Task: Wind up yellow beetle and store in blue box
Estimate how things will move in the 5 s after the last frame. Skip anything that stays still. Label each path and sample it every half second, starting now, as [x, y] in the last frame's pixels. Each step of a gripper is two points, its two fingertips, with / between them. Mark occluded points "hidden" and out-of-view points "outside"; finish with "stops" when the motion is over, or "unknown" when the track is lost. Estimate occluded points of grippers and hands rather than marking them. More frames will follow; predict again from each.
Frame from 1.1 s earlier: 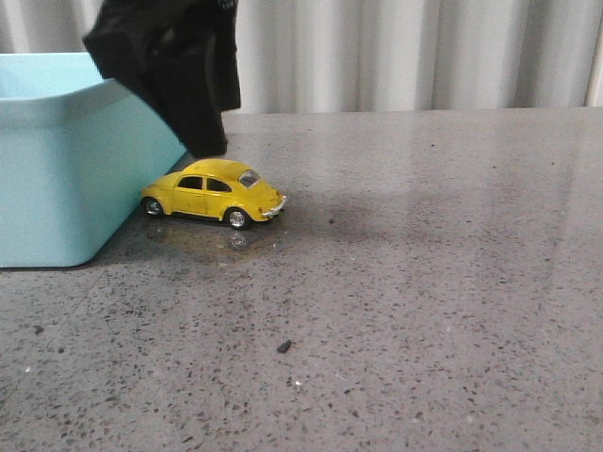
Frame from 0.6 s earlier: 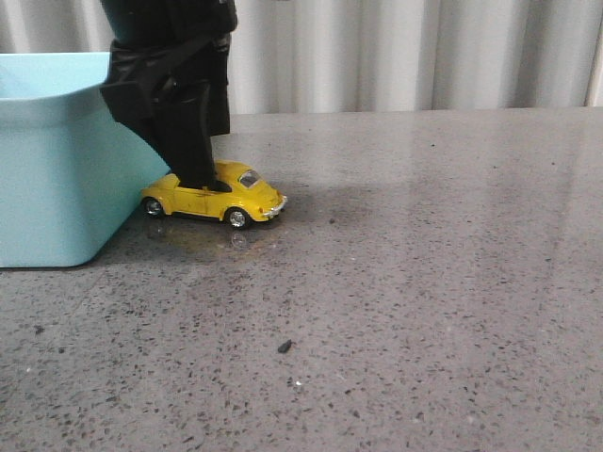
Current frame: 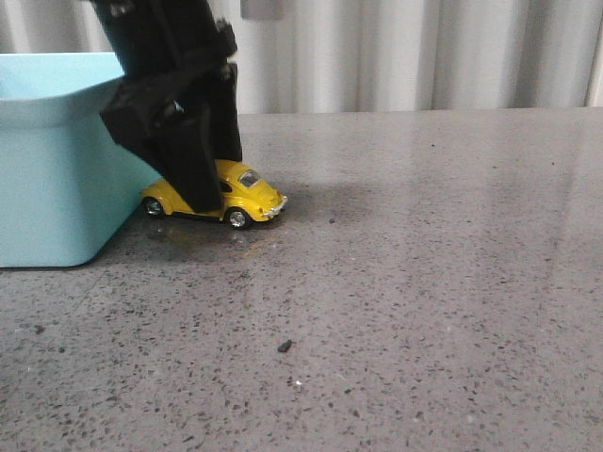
yellow toy beetle car: [214, 194] [223, 196] [256, 50] hidden hidden hidden hidden hidden hidden hidden hidden
robot's left gripper: [229, 161]/[218, 192] [245, 188]/[238, 211] [278, 80]/[277, 96] outside outside [10, 145]/[36, 144] [1, 146]/[38, 145] outside outside stops

